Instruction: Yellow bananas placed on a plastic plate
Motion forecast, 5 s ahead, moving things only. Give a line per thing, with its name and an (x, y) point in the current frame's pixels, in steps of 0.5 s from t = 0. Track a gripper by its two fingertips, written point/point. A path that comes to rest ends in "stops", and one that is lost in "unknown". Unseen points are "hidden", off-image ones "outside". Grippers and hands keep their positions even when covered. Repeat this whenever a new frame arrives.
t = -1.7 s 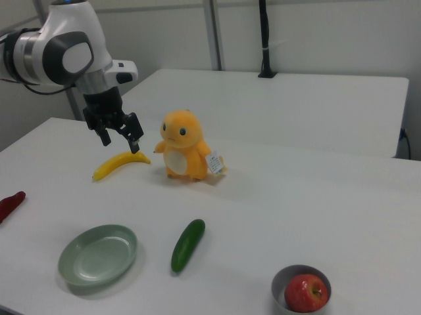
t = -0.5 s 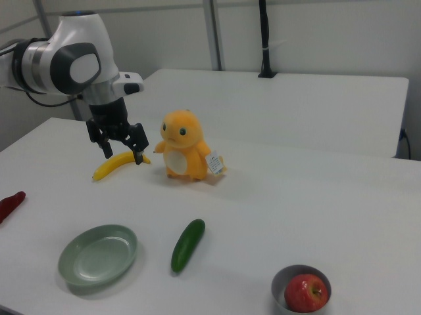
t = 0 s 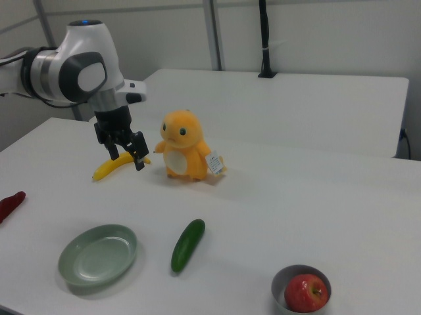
yellow banana: (120, 161) (120, 161) (120, 161) (120, 161) (120, 161) (120, 161) (120, 161) (120, 163) (120, 158) (121, 150) (118, 147)
gripper: (139, 168)/(116, 159) (130, 164)/(118, 149) (109, 157)/(102, 140) (103, 149)/(96, 132) (113, 160)/(105, 144) (119, 168)/(110, 152) (120, 172)/(111, 157) (117, 170)/(112, 161) (116, 168)/(113, 164) (117, 150)/(114, 145) (117, 150)/(114, 146)

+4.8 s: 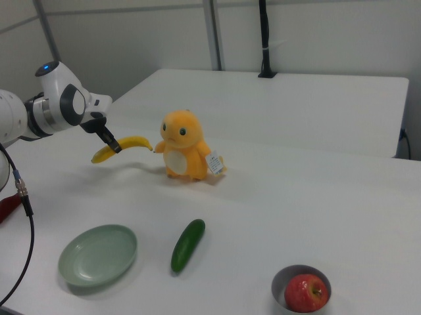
yellow banana: (121, 145) (112, 151) (103, 157) (97, 174) (93, 195) (89, 217) (90, 228) (92, 237) (93, 244) stops
gripper: (118, 151)/(115, 147) (113, 151)/(109, 148) (102, 161)/(97, 159) (86, 173)/(80, 171) (76, 207)/(70, 207) (82, 223)/(76, 223) (89, 227)/(70, 226) (92, 211)/(71, 210) (108, 168)/(88, 162) (121, 150)/(102, 140) (134, 138)/(113, 126)

